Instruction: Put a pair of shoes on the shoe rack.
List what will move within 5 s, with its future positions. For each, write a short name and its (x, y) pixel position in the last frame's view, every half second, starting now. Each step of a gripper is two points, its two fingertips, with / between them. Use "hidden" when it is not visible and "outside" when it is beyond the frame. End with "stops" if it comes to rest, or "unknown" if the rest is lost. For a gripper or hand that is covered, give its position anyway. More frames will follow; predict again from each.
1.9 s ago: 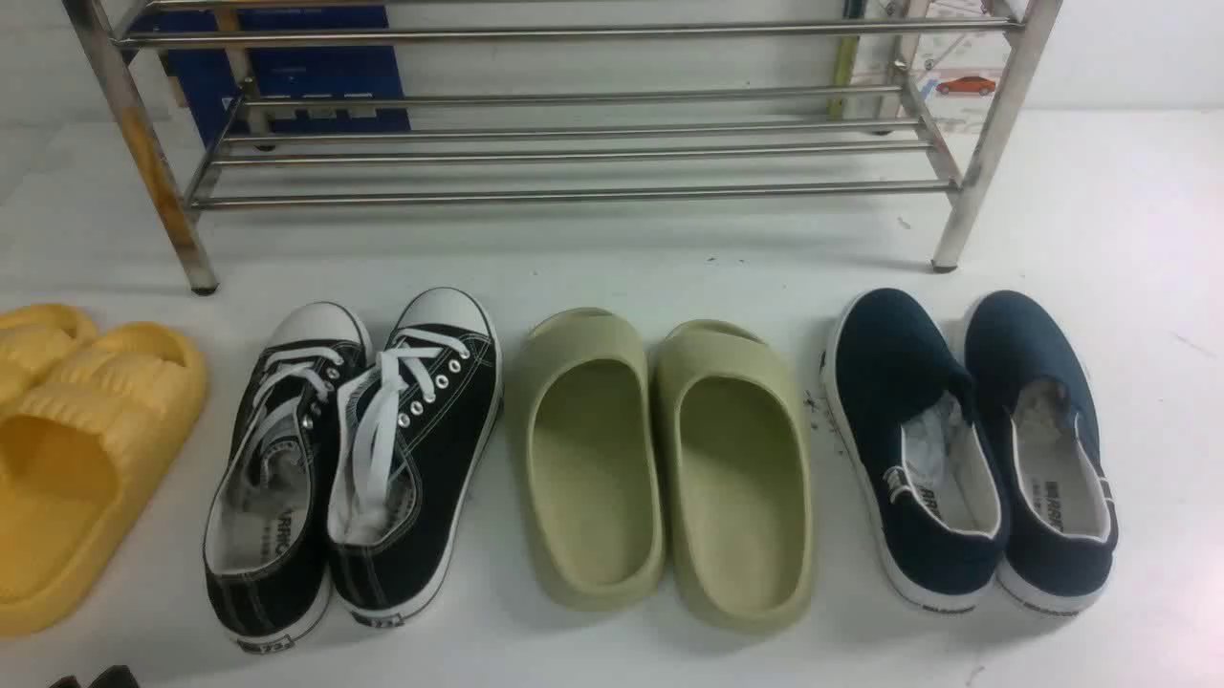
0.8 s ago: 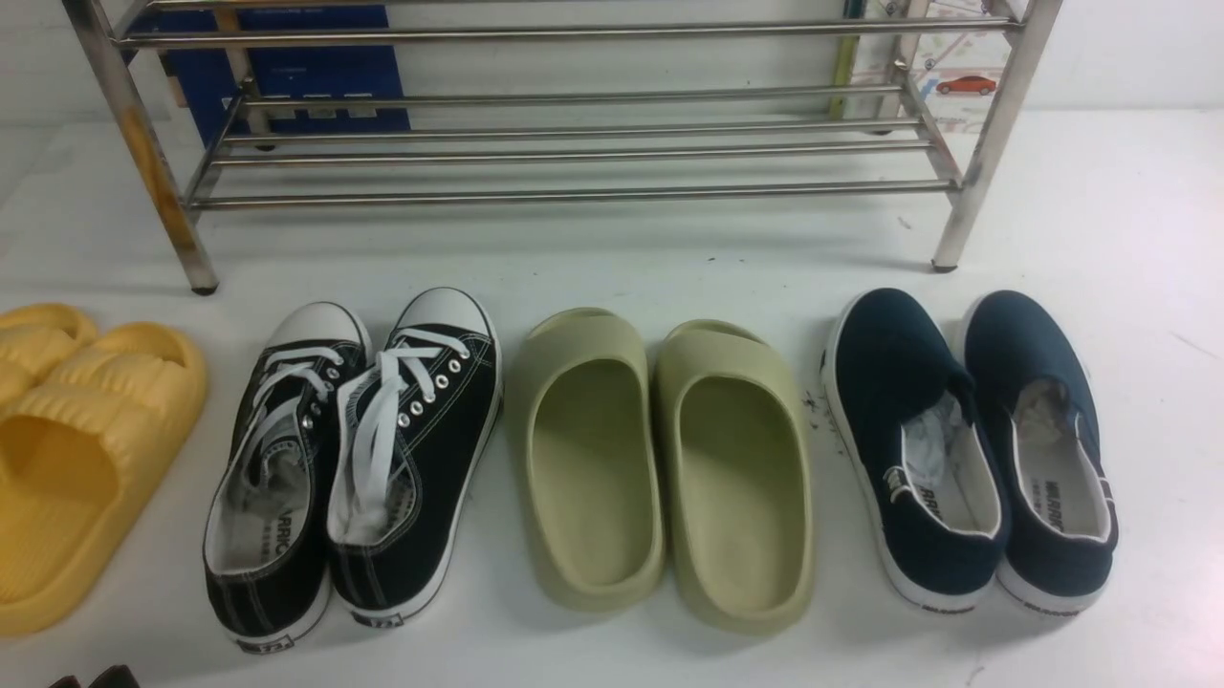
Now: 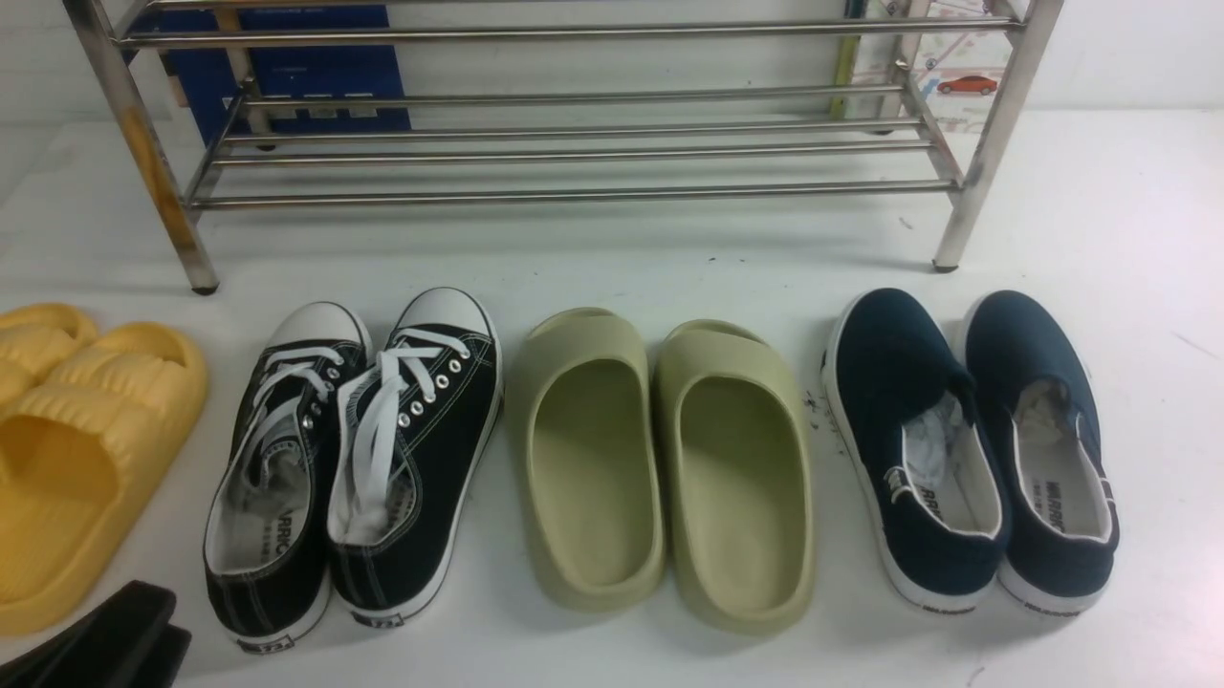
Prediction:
black lace-up sneaker: (285, 476) (285, 476) (285, 476) (284, 460) (280, 378) (275, 296) (275, 215) (308, 177) (316, 141) stops
robot's left gripper: (163, 638)/(149, 603) (127, 536)/(134, 520) (61, 539)/(61, 539) (173, 527)/(224, 519) (222, 548)/(241, 545) (169, 395)/(170, 395) (202, 267)/(202, 267) (257, 214)/(257, 214) (262, 182)/(262, 182) (256, 156)/(273, 153) (202, 132)/(248, 124)

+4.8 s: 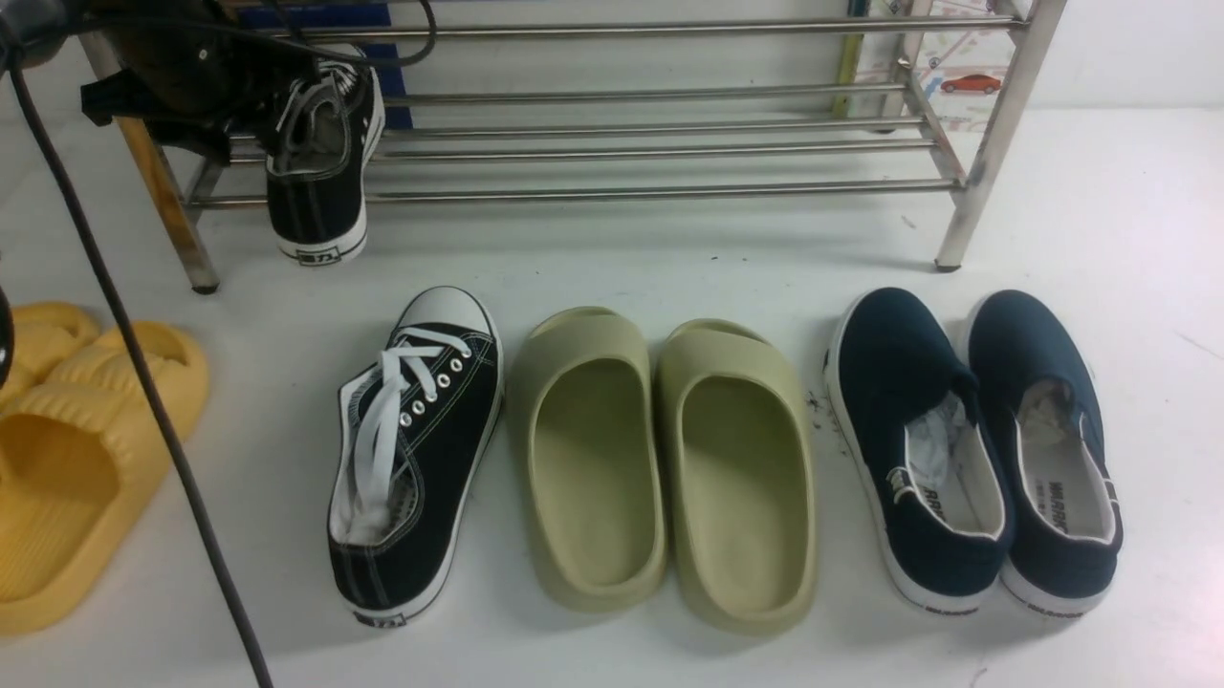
black lace-up sneaker: (413, 459) (413, 459) (413, 459) (413, 459) (413, 459) (413, 459) (413, 459) (412, 459) (416, 380) (423, 281) (433, 187)
robot's left gripper: (233, 154)/(278, 146) (215, 133)/(219, 132) (333, 285)/(333, 285) (309, 241)/(310, 241) (271, 243)/(272, 243) (173, 248)/(221, 243) (307, 504)/(351, 507) (318, 533)/(358, 532) (335, 480)/(335, 480) (332, 299)/(332, 299) (380, 226)/(380, 226)

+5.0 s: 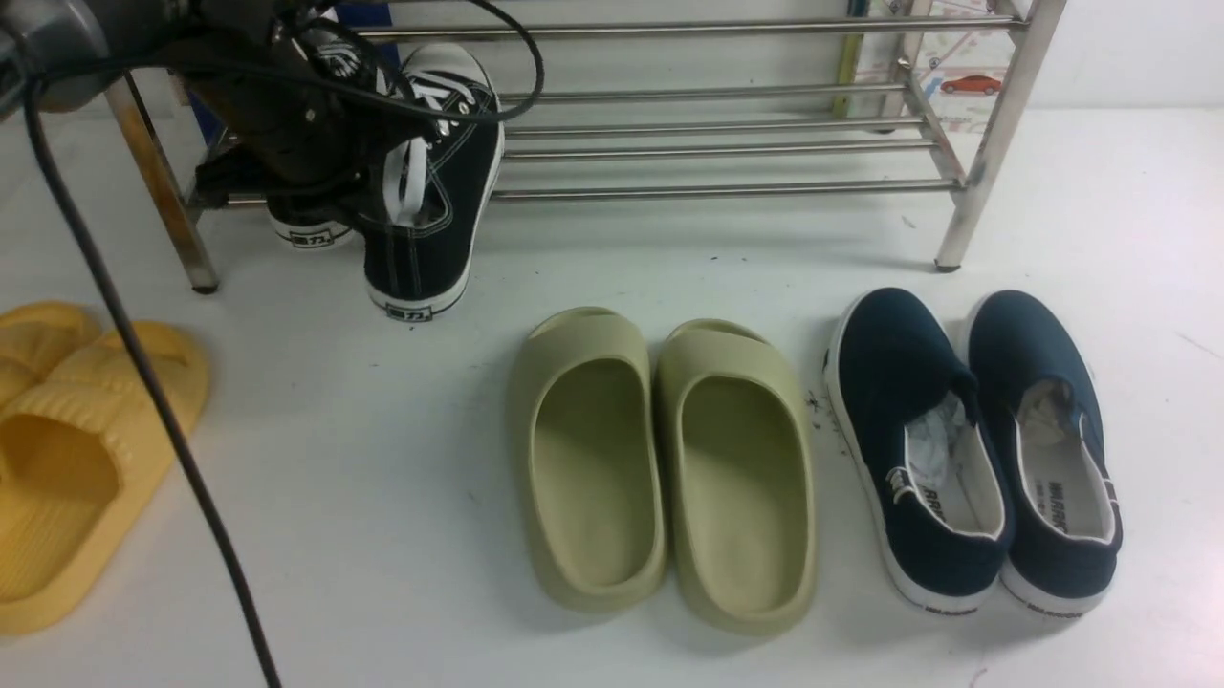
black lace-up sneaker: (434, 182) (437, 171) (440, 161) (440, 161) (440, 160) (438, 147) (434, 120) (433, 127) stops
robot's left gripper: (382, 220)/(382, 220) (399, 195)/(399, 195) (382, 177)/(411, 169) (330, 144)/(364, 139) (441, 306)/(442, 306) (447, 247)/(447, 247) (433, 200)/(433, 200) (419, 216)/(430, 216) (344, 61)/(387, 59) (177, 260)/(180, 260) (20, 468)/(23, 468)

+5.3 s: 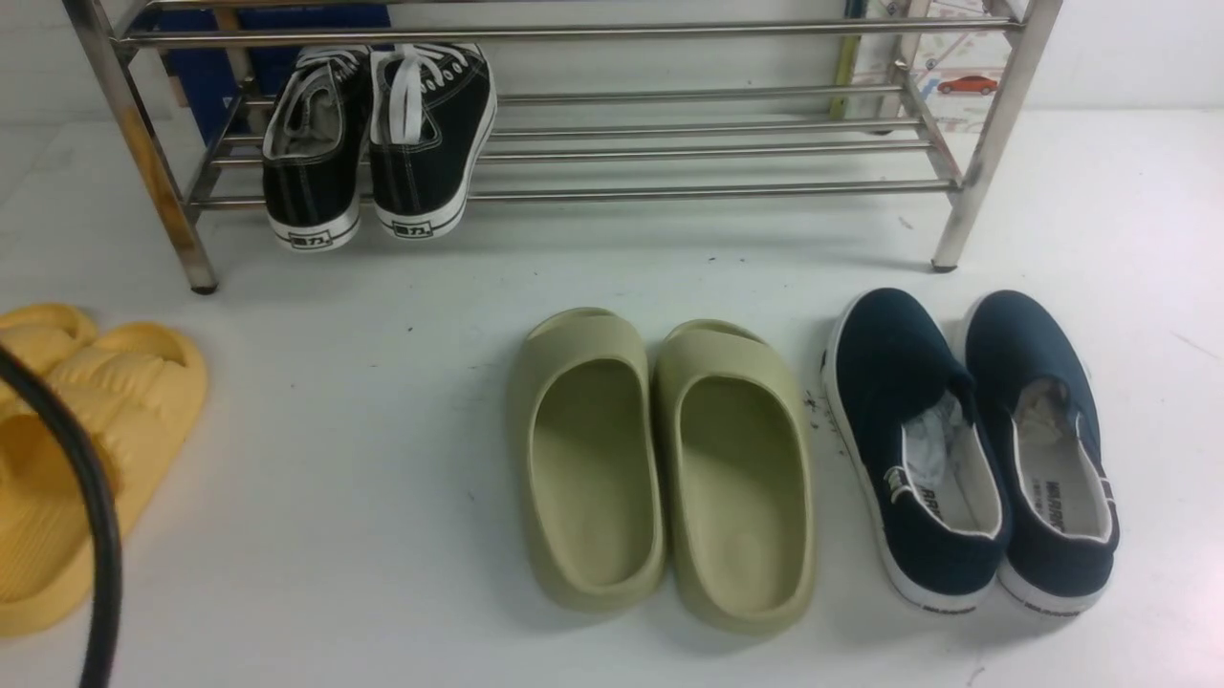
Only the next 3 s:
robot's left gripper: outside outside (66, 519)/(66, 519) (55, 664)/(55, 664) outside stops

